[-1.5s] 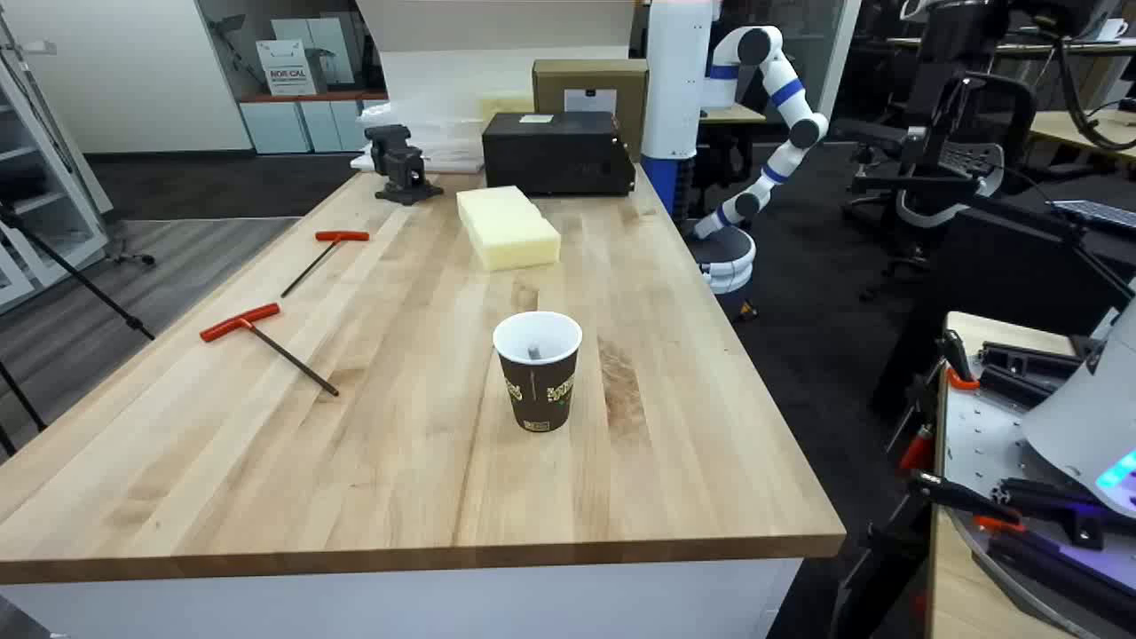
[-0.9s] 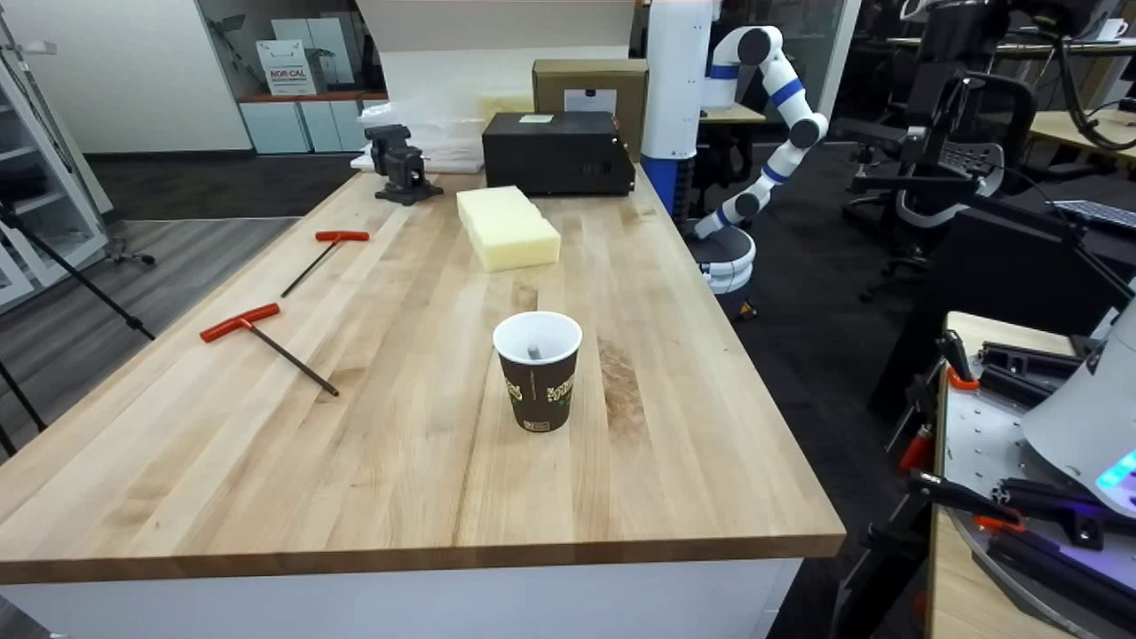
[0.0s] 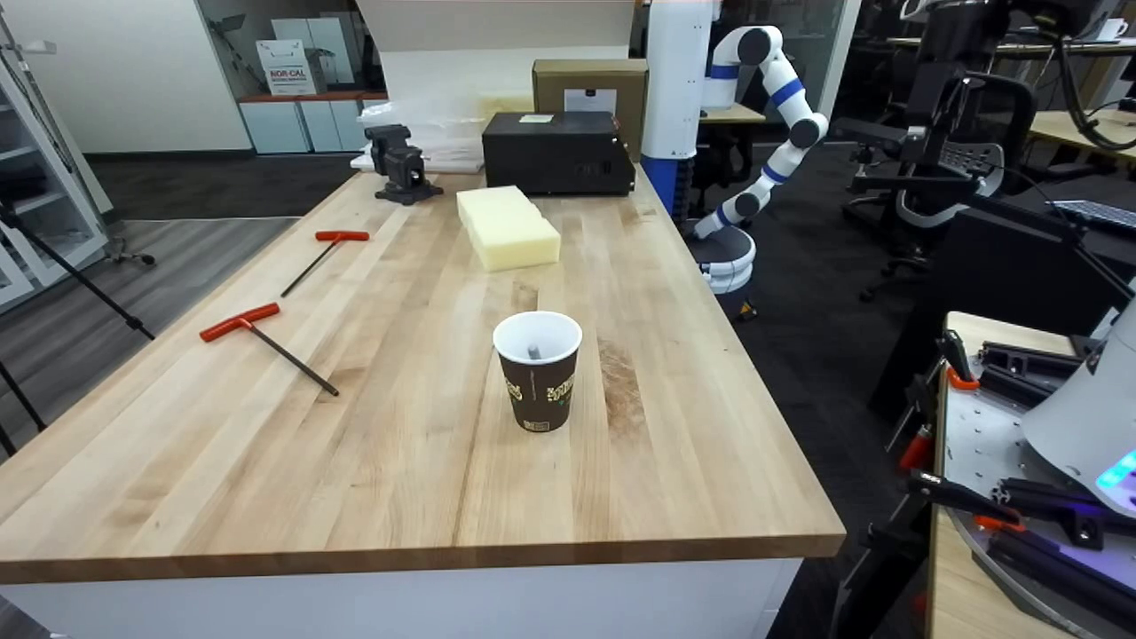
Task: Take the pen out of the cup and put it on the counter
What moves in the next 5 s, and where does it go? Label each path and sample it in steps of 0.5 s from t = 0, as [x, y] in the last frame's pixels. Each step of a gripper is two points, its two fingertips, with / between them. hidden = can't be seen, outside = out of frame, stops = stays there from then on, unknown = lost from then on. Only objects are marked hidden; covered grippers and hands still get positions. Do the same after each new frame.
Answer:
black two-finger gripper: [916, 162]/[900, 137] [907, 167]/[891, 140] [899, 170]/[883, 142] [892, 160]/[876, 134] [863, 179]/[851, 150] [800, 202]/[794, 171] [780, 261]/[776, 219] [742, 305]/[742, 255] [689, 325]/[695, 274] [648, 344]/[659, 289] [575, 372]/[593, 313]

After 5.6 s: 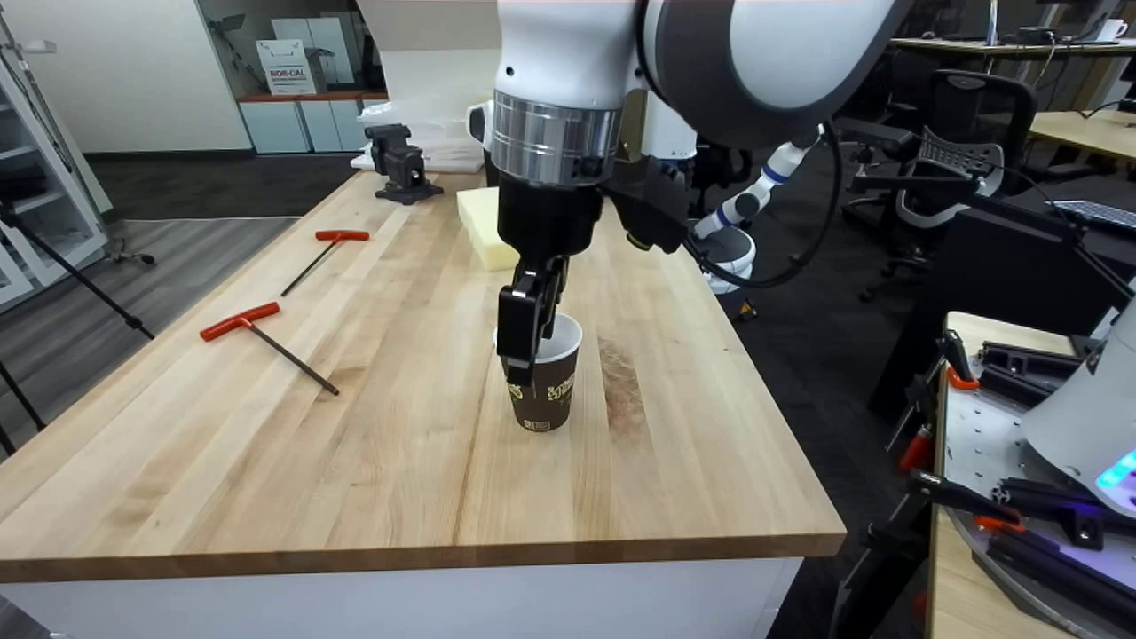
gray pen with black cap: hidden hidden hidden hidden hidden hidden [526, 371] [515, 356] [505, 301] [495, 242] [492, 197]
brown paper cup: [538, 369] [541, 366] [539, 367] [538, 369] [538, 370] [538, 368] [533, 375] [516, 401] [518, 398] [522, 392] [525, 387]
black two-finger gripper: [518, 383]/[545, 325] [517, 362]/[530, 336] [512, 360]/[526, 337] [516, 363]/[535, 327] [524, 363]/[542, 325] [534, 357]/[538, 345] [525, 341]/[528, 334] [515, 323]/[519, 315] [505, 265]/[509, 258] [495, 204]/[500, 198] [491, 153]/[497, 146]

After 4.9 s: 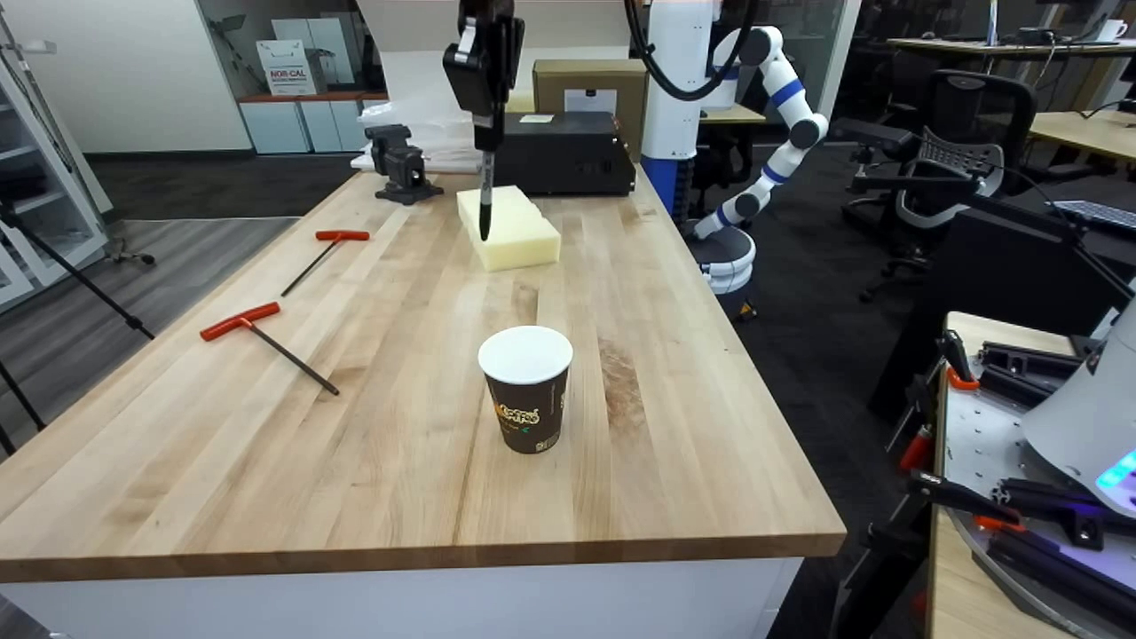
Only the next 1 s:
gray pen with black cap: [486, 192] [531, 232] [576, 273]
black two-finger gripper: [486, 151]/[492, 146] [519, 163]/[528, 152] [551, 176]/[565, 159]

